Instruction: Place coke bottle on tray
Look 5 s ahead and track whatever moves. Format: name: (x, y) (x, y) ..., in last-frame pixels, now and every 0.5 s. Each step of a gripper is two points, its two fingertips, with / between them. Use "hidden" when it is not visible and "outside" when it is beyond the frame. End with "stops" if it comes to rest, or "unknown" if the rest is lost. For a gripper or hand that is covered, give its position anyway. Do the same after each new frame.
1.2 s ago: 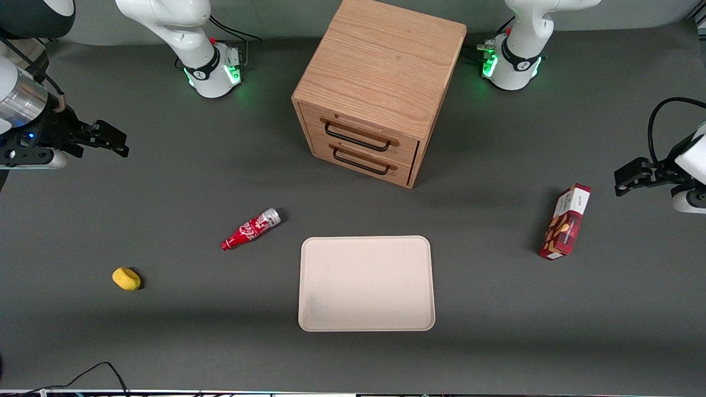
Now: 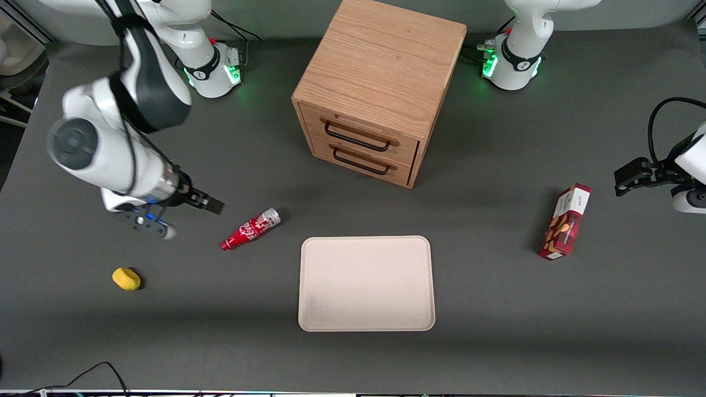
red coke bottle: (252, 228) (252, 228) (252, 228) (252, 230) (250, 237) (266, 251) (293, 269) (311, 280) stops
gripper: (191, 196)/(221, 209) (232, 209)/(249, 234) (251, 217)/(263, 242) (253, 217)/(265, 239) (256, 224)/(263, 238) (242, 244)/(254, 257) (277, 262)/(296, 265) (308, 266)/(325, 263) (305, 271)/(322, 269) (299, 272)/(328, 269) (298, 273)/(327, 270)

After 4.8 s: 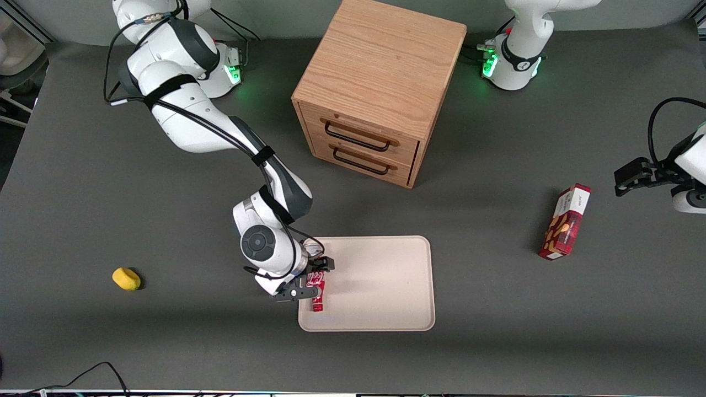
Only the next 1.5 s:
gripper: (299, 273)/(328, 269) (295, 279)/(325, 276) (231, 270)/(267, 270) (153, 209)/(191, 210)

